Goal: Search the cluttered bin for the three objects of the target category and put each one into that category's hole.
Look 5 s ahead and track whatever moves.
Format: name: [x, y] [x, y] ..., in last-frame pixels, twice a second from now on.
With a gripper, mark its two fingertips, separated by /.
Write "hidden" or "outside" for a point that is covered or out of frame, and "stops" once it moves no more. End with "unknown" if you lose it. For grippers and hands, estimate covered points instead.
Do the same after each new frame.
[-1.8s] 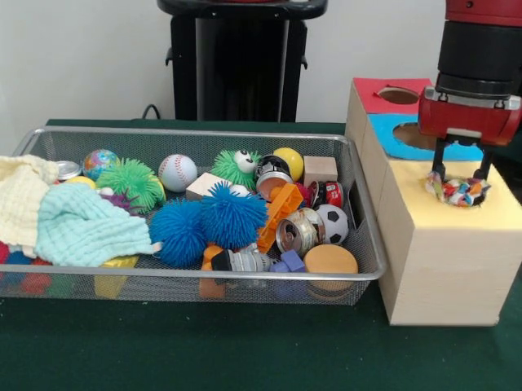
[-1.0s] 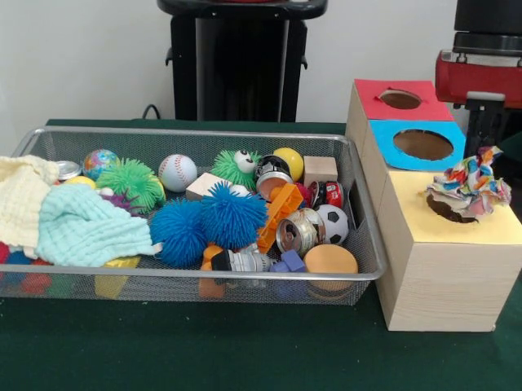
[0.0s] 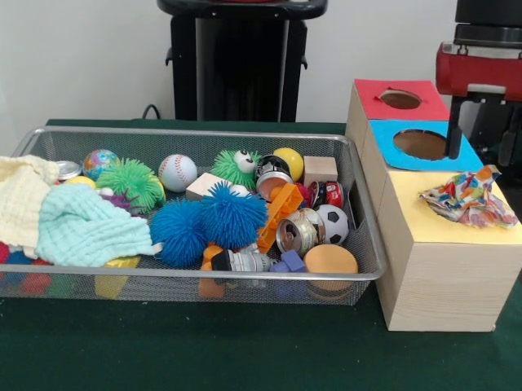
crumpled multicolored paper: [470, 199] [470, 199] [470, 199] [470, 199] [469, 200] [468, 200] [466, 201] [457, 209] stops
gripper: [486, 163]/[447, 159] [463, 154]/[462, 154] [462, 155]/[462, 155] [447, 170]/[447, 170] [436, 181]/[436, 181] [436, 182]/[436, 182] [433, 185]/[433, 185] [449, 154]/[449, 154] [464, 138]/[464, 138] [464, 142]/[464, 142] [441, 161]/[441, 161]

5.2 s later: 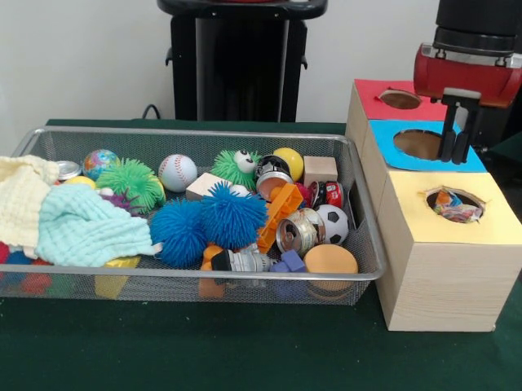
gripper: [441, 162]/[441, 162] [442, 168]/[442, 168] [433, 181]/[433, 181] [426, 191]/[426, 191] [425, 193]/[425, 193] [427, 199]/[427, 199] [431, 215]/[431, 215] [434, 220]/[434, 220] [440, 219]/[440, 219] [442, 218]/[442, 218] [436, 234]/[436, 234]

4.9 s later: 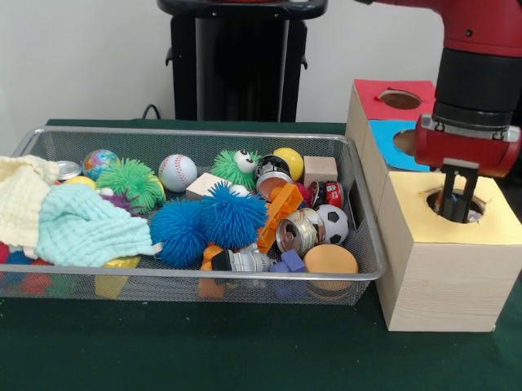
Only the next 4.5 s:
gripper: [441, 224]/[441, 224] [425, 251]/[425, 251] [425, 251]/[425, 251] [443, 238]/[443, 238] [463, 214]/[463, 214] [472, 200]/[472, 200] [474, 126]/[474, 126] [455, 24]/[455, 24] [328, 25]/[328, 25] [273, 65]/[273, 65]

